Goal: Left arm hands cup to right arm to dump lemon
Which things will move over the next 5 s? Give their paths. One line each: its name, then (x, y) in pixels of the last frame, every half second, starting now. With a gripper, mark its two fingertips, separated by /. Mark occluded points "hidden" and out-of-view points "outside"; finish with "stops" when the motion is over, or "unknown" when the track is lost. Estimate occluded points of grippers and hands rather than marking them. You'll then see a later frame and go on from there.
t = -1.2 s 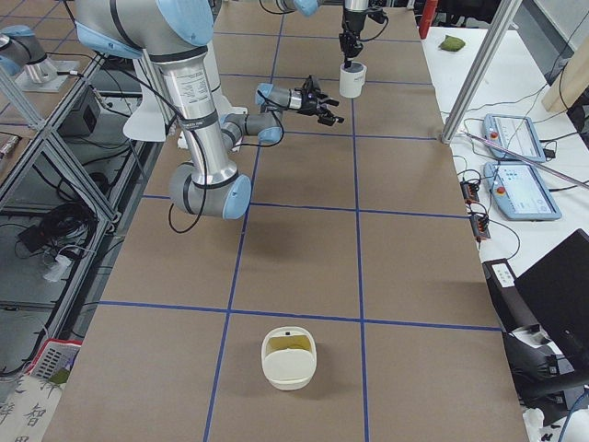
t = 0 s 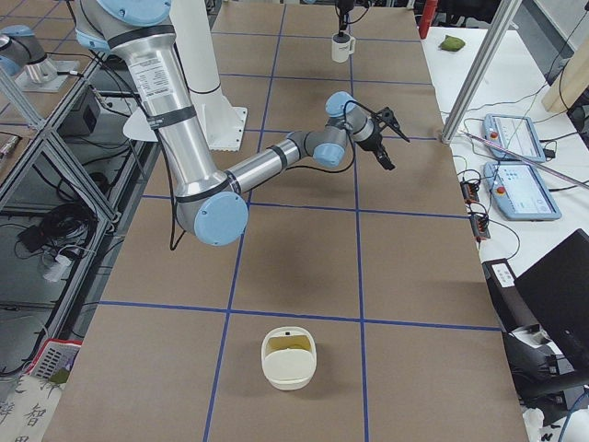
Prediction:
white mug: (341, 48) (334, 48) (326, 49) (321, 49) stops
robot's left gripper: (340, 39)/(340, 39) (333, 40)/(333, 40) (326, 42)/(326, 42) (319, 41)/(319, 41) (318, 40)/(318, 43) (326, 23)/(325, 30) (330, 6)/(329, 13) outside/(326, 4) stops
robot's right gripper: (383, 152)/(392, 169) (382, 177)/(394, 197) (365, 184)/(379, 205) (365, 181)/(379, 201) (363, 181)/(377, 202) (360, 191)/(372, 213) (352, 210)/(364, 235) (327, 237)/(331, 267) (316, 261)/(318, 292) (316, 275)/(318, 306) (317, 280)/(320, 312)

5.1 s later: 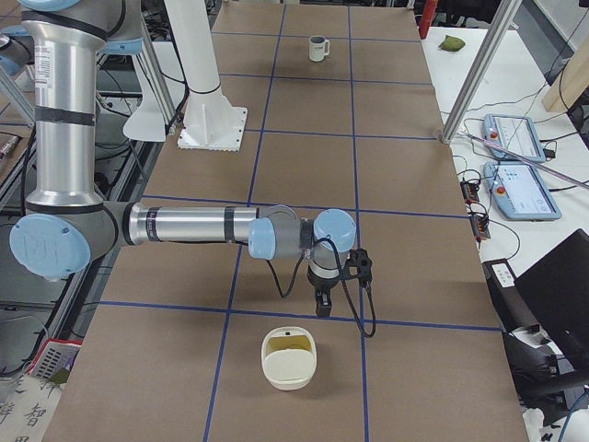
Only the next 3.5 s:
robot's right gripper: (317, 280)/(320, 311) (316, 281)/(320, 312) (316, 281)/(320, 312) (320, 278)/(323, 309) (325, 271)/(326, 302) stops

